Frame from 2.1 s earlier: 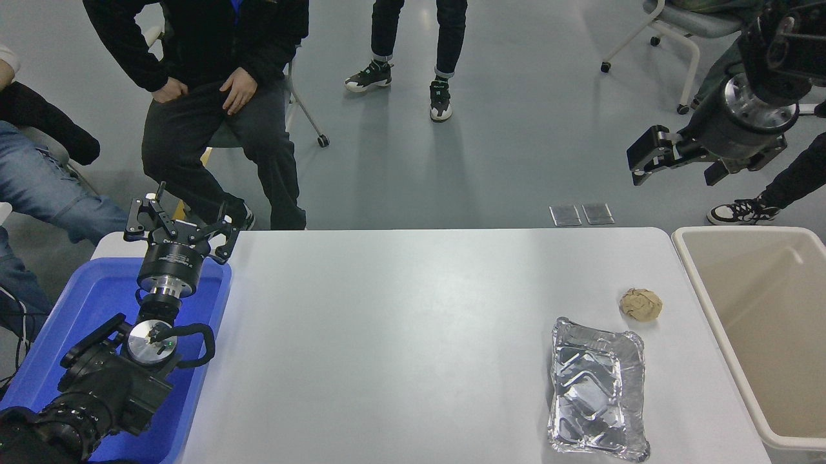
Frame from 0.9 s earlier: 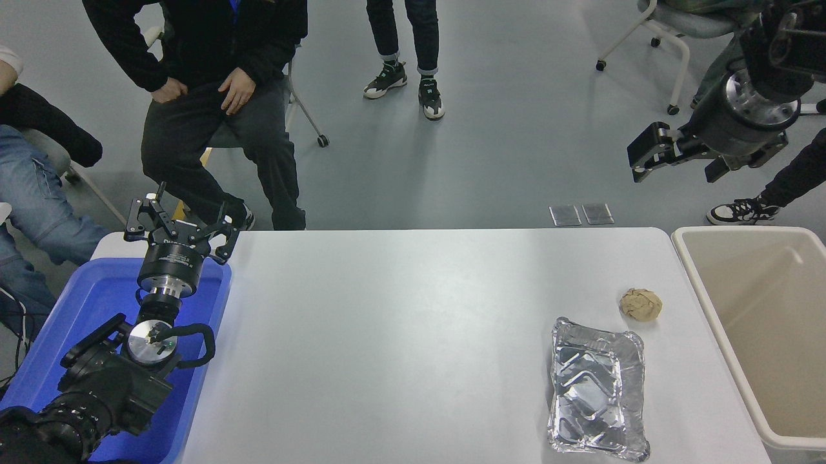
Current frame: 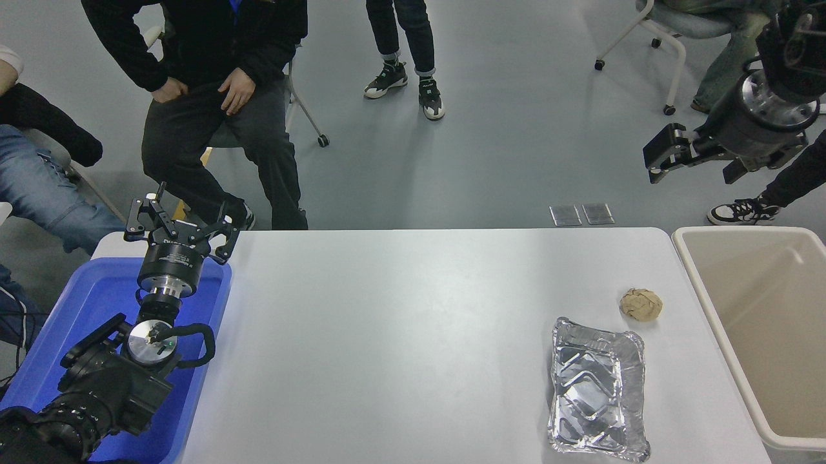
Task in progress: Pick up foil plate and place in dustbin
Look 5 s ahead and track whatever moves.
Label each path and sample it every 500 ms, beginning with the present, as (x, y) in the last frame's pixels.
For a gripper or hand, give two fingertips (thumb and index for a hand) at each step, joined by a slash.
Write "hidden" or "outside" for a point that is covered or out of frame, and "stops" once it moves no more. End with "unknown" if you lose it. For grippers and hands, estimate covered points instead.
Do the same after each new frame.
right hand: (219, 89)/(222, 107) (219, 89)/(222, 107) (218, 89)/(221, 107) (220, 86)/(223, 103) (228, 76)/(231, 86) (229, 71)/(231, 80) (226, 72)/(230, 81) (227, 75)/(230, 85) stops
robot's right gripper: (664, 174)/(734, 175) (681, 192)/(752, 193) (673, 270)/(737, 270) (681, 337)/(744, 341) (652, 358)/(711, 368) (647, 365)/(705, 378) (632, 362)/(686, 381) (627, 368)/(678, 387) (616, 385)/(638, 393) (631, 395)/(631, 395) (641, 383)/(641, 383)

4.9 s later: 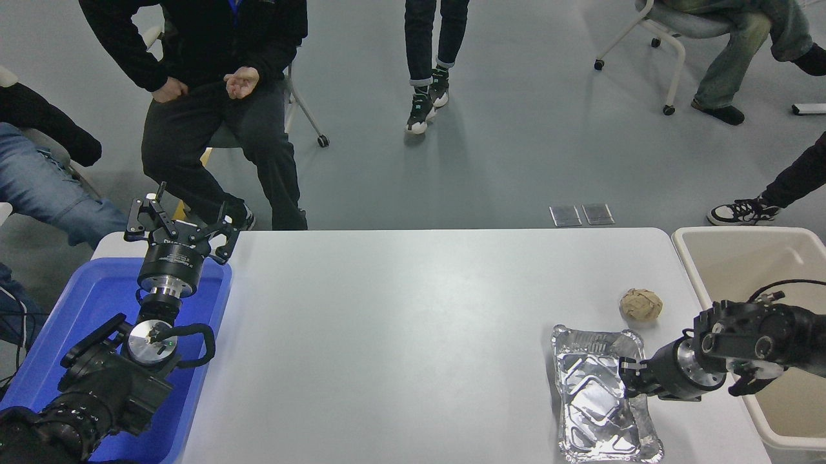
crinkled silver foil plate: (604, 396) (637, 331) (654, 232) (673, 155) (729, 132) (807, 148) (825, 224) (823, 267) (817, 290) (805, 306) (790, 331)
robot's right gripper: (635, 390)/(635, 390) (671, 328)/(671, 328) (692, 202)/(692, 202) (715, 119)/(715, 119) (778, 118)/(778, 118) outside outside outside outside outside outside

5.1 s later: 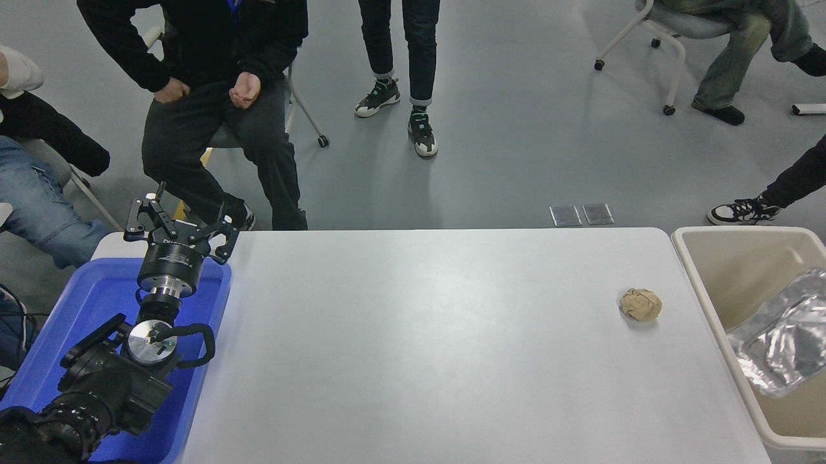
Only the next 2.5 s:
robot's right gripper: outside outside outside (797, 243)/outside (725, 256)/(787, 278) (676, 246)/(745, 242)

